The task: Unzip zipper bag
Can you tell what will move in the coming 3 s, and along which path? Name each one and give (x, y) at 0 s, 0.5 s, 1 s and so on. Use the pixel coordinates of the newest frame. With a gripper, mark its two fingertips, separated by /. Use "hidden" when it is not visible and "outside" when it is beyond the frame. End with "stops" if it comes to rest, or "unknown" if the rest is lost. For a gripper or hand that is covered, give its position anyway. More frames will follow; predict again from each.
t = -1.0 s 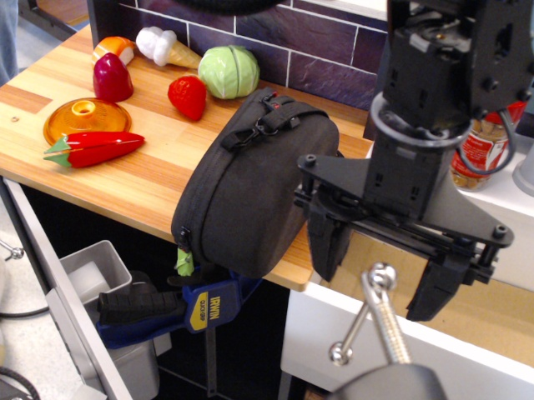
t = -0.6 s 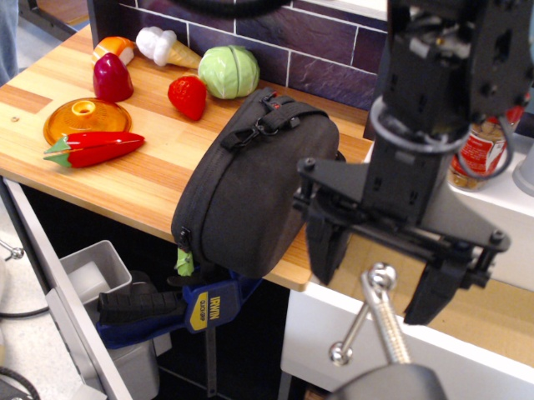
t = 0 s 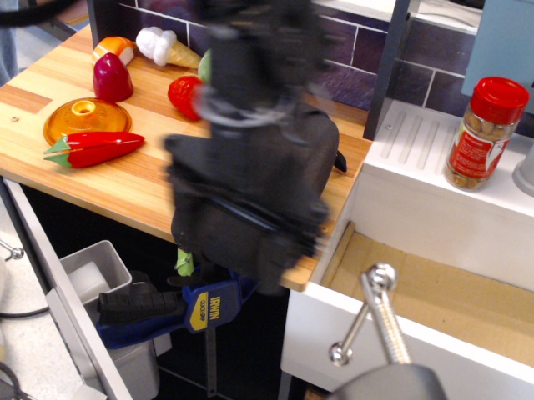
black robot gripper: (197, 258)/(269, 292) (152, 244)/(208, 282) (147, 245)/(194, 285) (154, 262)/(192, 290) (169, 278)/(183, 288) (164, 260)/(179, 268) (160, 248)/(176, 257)

